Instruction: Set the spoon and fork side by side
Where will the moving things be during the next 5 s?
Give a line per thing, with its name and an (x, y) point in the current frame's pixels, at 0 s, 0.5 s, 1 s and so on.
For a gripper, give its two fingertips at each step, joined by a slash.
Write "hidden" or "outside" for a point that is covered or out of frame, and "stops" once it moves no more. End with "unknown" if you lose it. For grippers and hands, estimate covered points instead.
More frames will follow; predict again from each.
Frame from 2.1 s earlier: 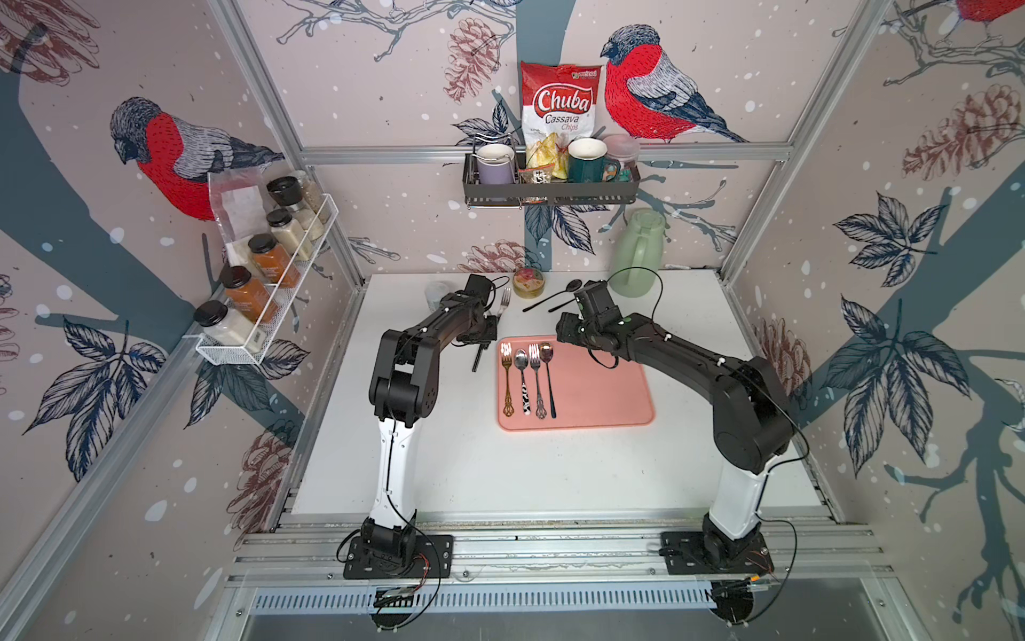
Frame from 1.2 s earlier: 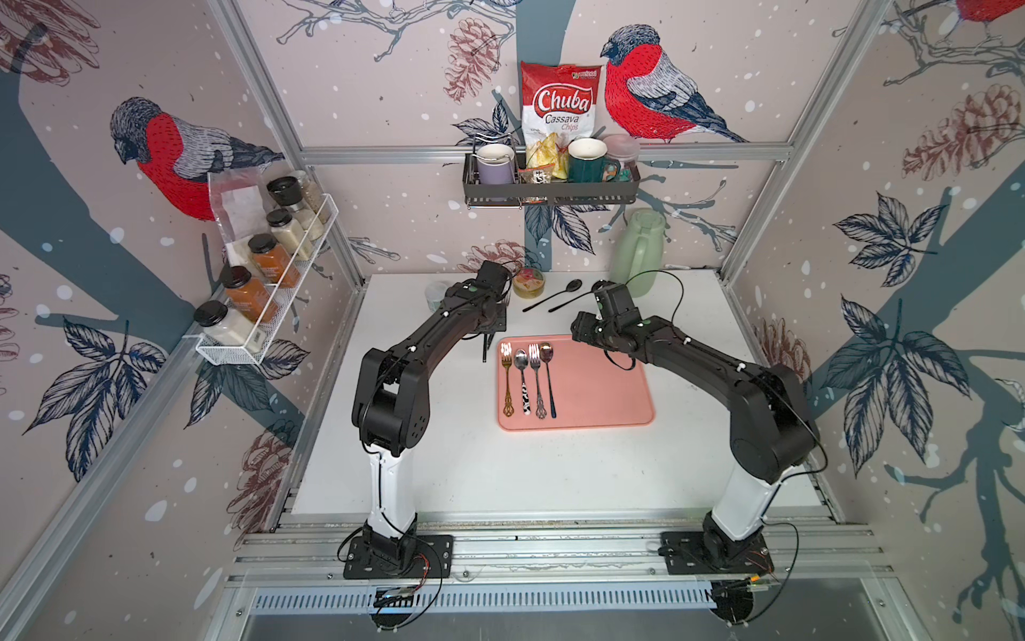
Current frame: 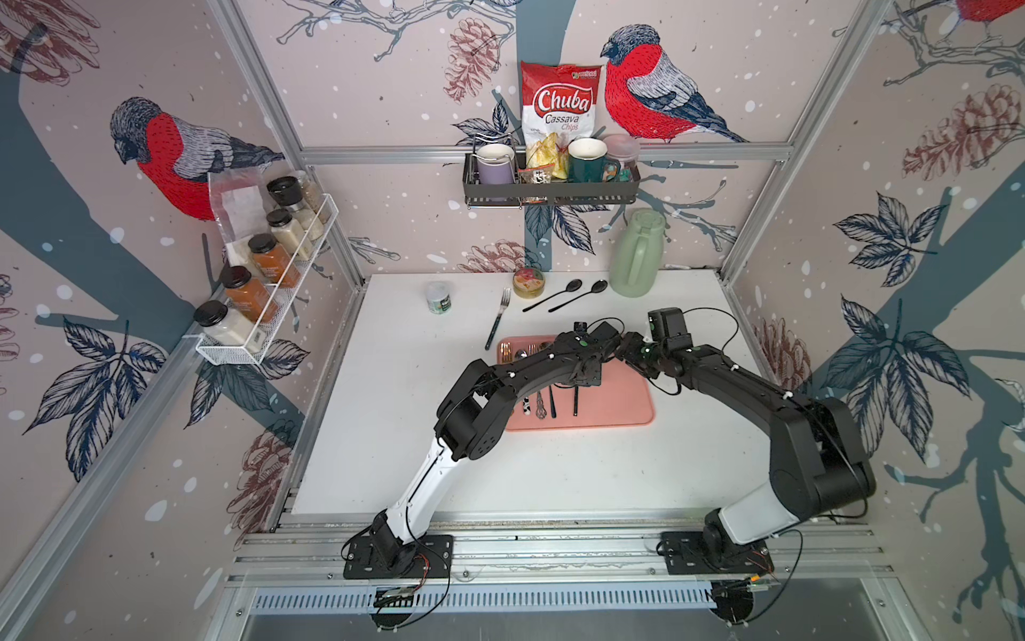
left gripper: (573, 377)/(583, 378) (541, 370)/(559, 373) (478, 380)/(499, 383) (472, 381)/(493, 384) stops
right gripper: (617, 353)/(626, 338) (603, 361)/(614, 346) (575, 382)/(582, 369) (565, 386)/(577, 380) stops

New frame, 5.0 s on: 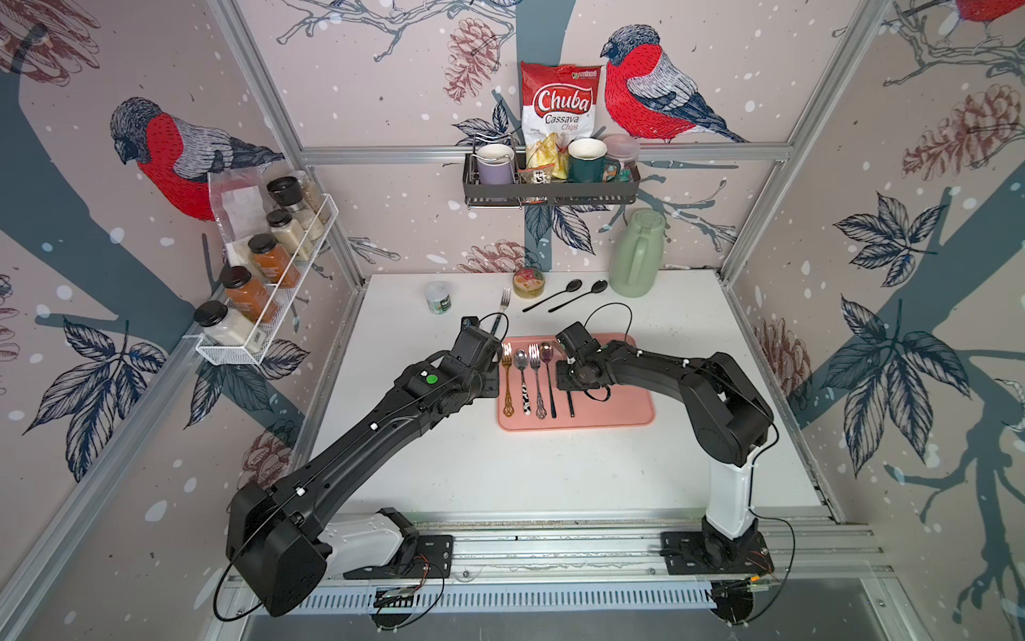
left gripper: (469, 383)/(490, 386) (469, 383)/(490, 386) (469, 383)/(490, 386) (469, 383)/(490, 386) (476, 371)/(496, 374) (492, 341)/(511, 344) (502, 327)/(522, 330) (516, 323)/(536, 327) (528, 303)/(545, 308) stops
right gripper: (559, 385)/(570, 377) (570, 383)/(579, 373) (558, 381)/(568, 370) (563, 379)/(572, 367) (572, 370)/(581, 355) (581, 350)/(588, 334) (581, 324)/(587, 308) (569, 308)/(574, 291) (578, 315)/(585, 299) stops

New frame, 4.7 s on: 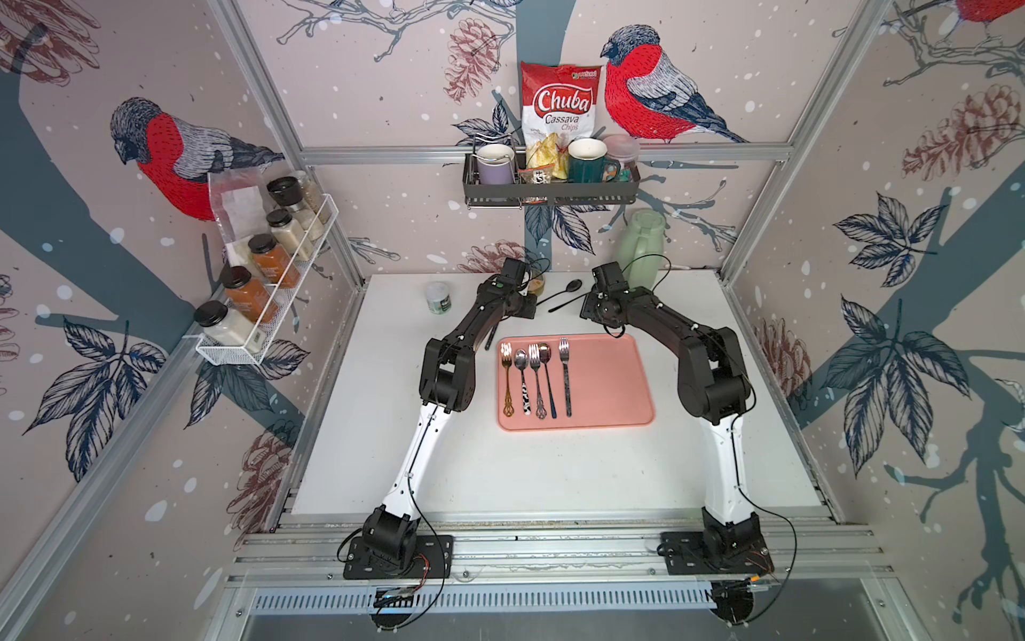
left gripper: (524, 301)/(535, 311) (533, 295)/(540, 308) (541, 296)/(548, 308) (543, 308)/(549, 314) (543, 311)/(551, 316) (539, 318)/(547, 323) (536, 323)/(545, 328) (539, 320)/(549, 325) (542, 316)/(552, 321) (540, 313)/(550, 317) (537, 309)/(547, 312)

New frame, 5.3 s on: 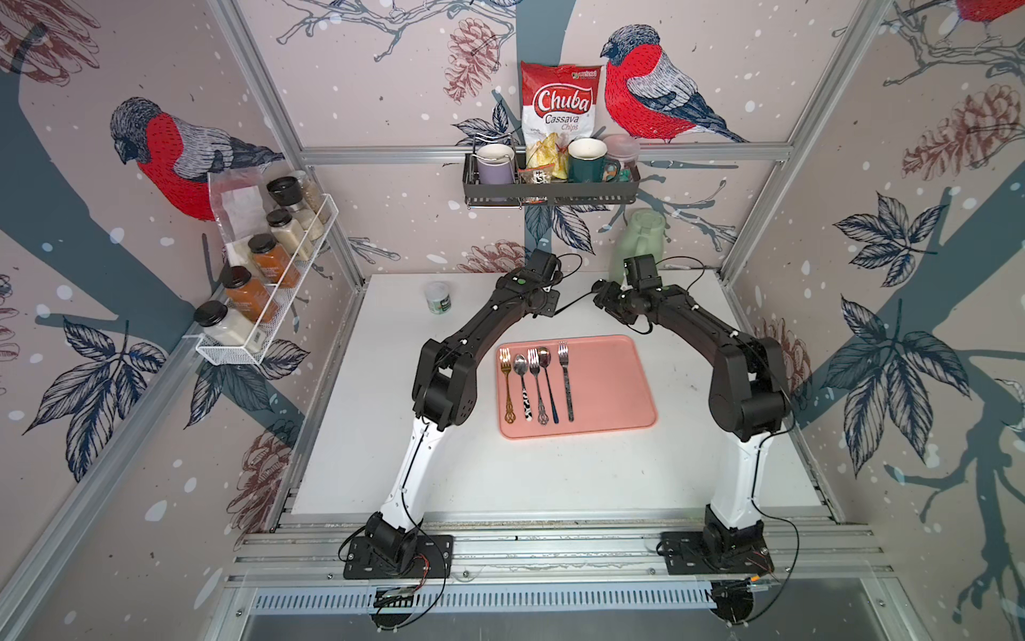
black spoon: (541, 303) (539, 338) (535, 341) (535, 341) (535, 341) (534, 333) (544, 332) (572, 361) (587, 379) stops
left gripper: (535, 306)/(544, 309) (545, 334)/(555, 337) (544, 331)/(559, 335) (535, 317)/(554, 322) (534, 326)/(551, 332) (532, 326)/(544, 332) (540, 329)/(548, 332) (568, 359)/(577, 360) (582, 380)/(593, 380) (572, 375)/(586, 376) (562, 350)/(580, 354)
right gripper: (593, 300)/(599, 285) (598, 315)/(611, 302) (596, 329)/(611, 316) (593, 335)/(607, 320) (593, 337)/(608, 323) (593, 338)/(609, 323) (603, 339)/(619, 325) (628, 347)/(643, 333) (645, 356)/(662, 342) stops

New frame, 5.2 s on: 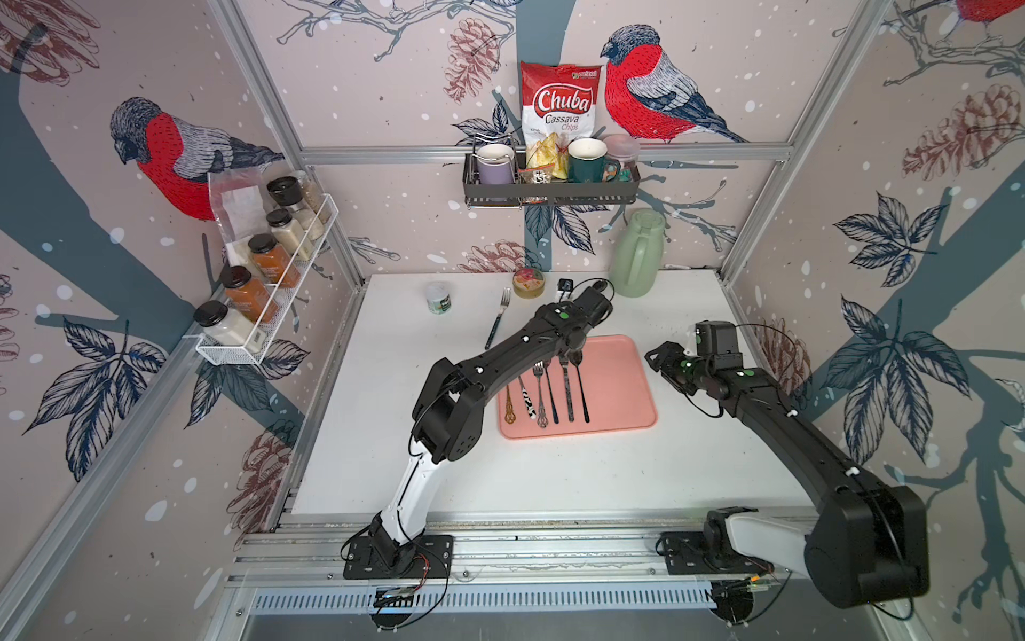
silver fork with dark green handle: (498, 319) (498, 319) (497, 319) (493, 320) (514, 314) (580, 357) (586, 377) (594, 385) stops
left gripper: (559, 341)/(578, 346) (507, 320)/(526, 324) (490, 322)/(508, 325) (490, 322)/(498, 324) (511, 317)/(519, 317) (577, 361)/(585, 361) (584, 383)/(594, 382) (589, 391)/(602, 391) (588, 386)/(606, 387) (534, 370)/(553, 373) (466, 351)/(485, 356)
right gripper: (645, 356)/(661, 343) (633, 347)/(649, 331) (602, 324)/(615, 306) (604, 327)/(617, 309) (629, 333)/(644, 317) (647, 342)/(663, 326) (653, 352)/(669, 335) (660, 343)/(676, 326) (665, 335)/(681, 319) (622, 317)/(635, 300) (567, 296)/(577, 279)

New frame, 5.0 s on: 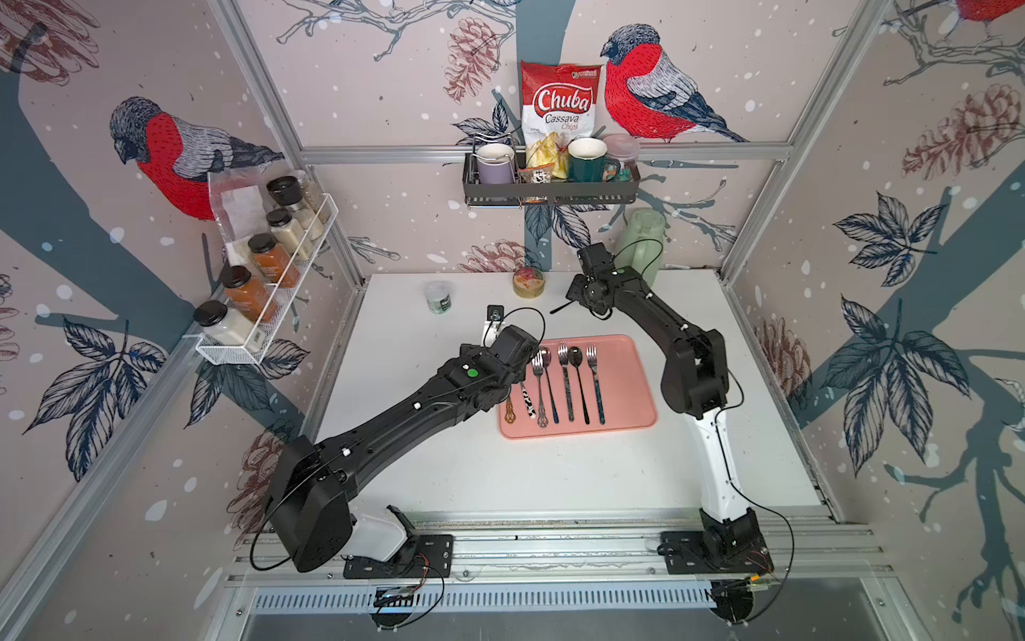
left gripper: (466, 351)/(485, 356) (472, 353)/(493, 358) (467, 355)/(490, 360) (437, 359)/(462, 363) (404, 363)/(434, 366) (388, 365)/(426, 364) (390, 373)/(435, 369) (386, 373)/(431, 368) (388, 365)/(432, 361) stops
right gripper: (567, 296)/(577, 279) (572, 294)/(582, 279) (570, 298)/(578, 283) (577, 318)/(581, 300) (621, 351)/(625, 329) (669, 384)/(678, 362) (665, 381)/(673, 359) (668, 383)/(676, 360) (670, 388)/(676, 364) (667, 386)/(672, 361) (661, 378)/(666, 353)

